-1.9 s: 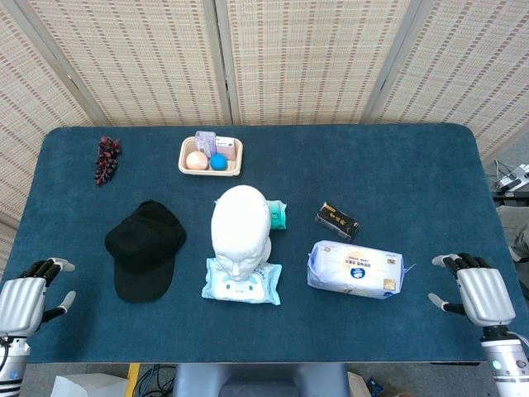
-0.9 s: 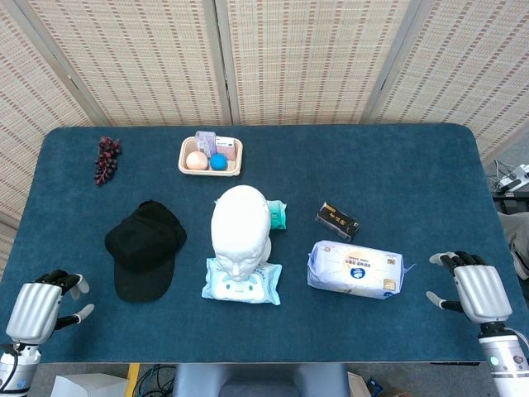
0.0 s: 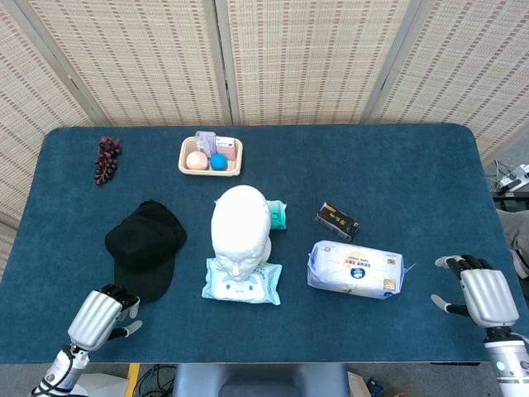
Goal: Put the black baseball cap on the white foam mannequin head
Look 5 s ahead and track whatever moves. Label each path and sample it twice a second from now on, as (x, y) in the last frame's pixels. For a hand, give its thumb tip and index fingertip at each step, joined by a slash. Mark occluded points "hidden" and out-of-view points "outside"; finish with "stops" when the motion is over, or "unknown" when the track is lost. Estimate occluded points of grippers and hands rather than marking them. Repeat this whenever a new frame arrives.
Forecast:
black baseball cap: (145, 250) (145, 250) (145, 250) (145, 250) (145, 250) (145, 248) (145, 246) (147, 243) (147, 239) (146, 233) (144, 228)
left robot hand: (141, 323)/(133, 315) (145, 321)/(139, 313) (146, 317)/(141, 308) (144, 310)/(138, 301) (142, 307)/(136, 298) (141, 303)/(135, 293) (140, 298)/(137, 284) (143, 293)/(140, 276) (145, 288)/(139, 276) (144, 280)/(137, 269) (141, 274)/(135, 264)

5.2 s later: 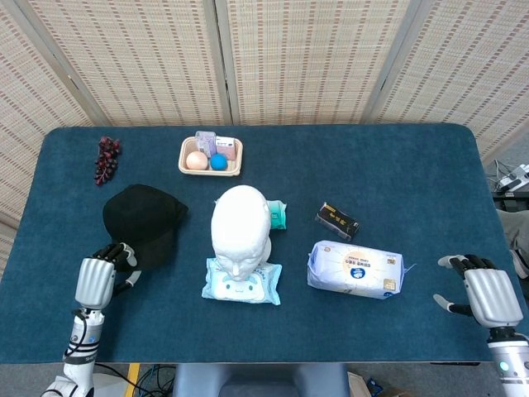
black baseball cap: (144, 227) (143, 227) (139, 224) (133, 225) (129, 226) (127, 222) (120, 214) (115, 202) (141, 194) (175, 194) (209, 199)
left robot hand: (139, 272)/(134, 264) (138, 272)/(135, 265) (135, 270)/(131, 265) (126, 270)/(122, 264) (124, 268)/(119, 263) (118, 264)/(113, 258) (111, 258)/(106, 252) (106, 253)/(101, 247) (125, 251)/(121, 245) (154, 254)/(151, 248) (184, 259)/(182, 253)
right robot hand: (435, 296)/(440, 263) (436, 296)/(441, 262) (436, 296)/(441, 262) (436, 296)/(441, 262) (437, 295)/(442, 262) (437, 295)/(442, 262) (437, 296)/(441, 262) (437, 296)/(441, 262) (440, 295)/(445, 261) (442, 294)/(448, 260) (445, 293)/(452, 259)

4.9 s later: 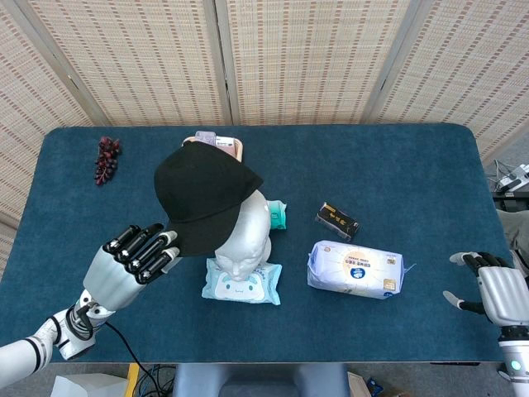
black baseball cap: (204, 197) (228, 207) (236, 219) (239, 226) (241, 231) (242, 235) (242, 238) (240, 240) stops
left robot hand: (179, 257)/(177, 251) (204, 267)/(204, 261) (219, 282)/(220, 276) (231, 288)/(233, 283) (239, 293)/(240, 288) (244, 295)/(246, 290) (242, 299)/(244, 294) (236, 299)/(238, 294) (230, 300)/(236, 294) (227, 302)/(243, 289) (208, 307)/(231, 284)

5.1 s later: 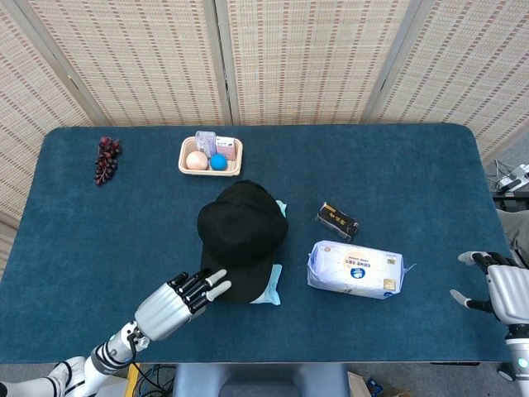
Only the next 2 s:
left robot hand: (205, 308)/(229, 284) (178, 302)/(196, 273) (149, 295)/(159, 257) (123, 289)/(125, 250) (109, 289)/(108, 257)

